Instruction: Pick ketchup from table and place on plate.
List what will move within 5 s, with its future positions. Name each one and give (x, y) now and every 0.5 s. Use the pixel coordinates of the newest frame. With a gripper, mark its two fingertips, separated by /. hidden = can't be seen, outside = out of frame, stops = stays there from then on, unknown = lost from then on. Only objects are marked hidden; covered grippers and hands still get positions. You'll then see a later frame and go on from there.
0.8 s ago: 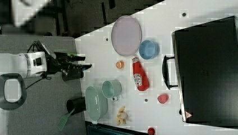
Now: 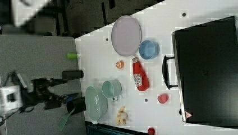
red ketchup bottle: (140, 75) (140, 75) (140, 75) (140, 75) (140, 75) (140, 76) (139, 76) (127, 72) (112, 60) (98, 48) (108, 43)
black robot gripper: (68, 81)/(78, 94) (90, 77)/(98, 86) (112, 74)/(118, 78) (127, 74)/(133, 76) (136, 76)/(142, 78) (138, 78)/(144, 80) (141, 79)/(146, 82) (129, 76)/(135, 79) (115, 65)/(121, 67) (102, 54)/(108, 56) (111, 48)/(116, 50)

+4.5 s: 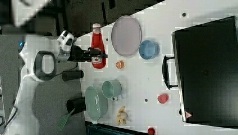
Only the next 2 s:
red ketchup bottle: (98, 48) (107, 43) (117, 38) (126, 32) (126, 32)
black robot gripper: (102, 54)/(107, 56) (111, 48)/(116, 50) (120, 42)/(125, 44) (129, 36)/(133, 38) (117, 41)/(122, 43)

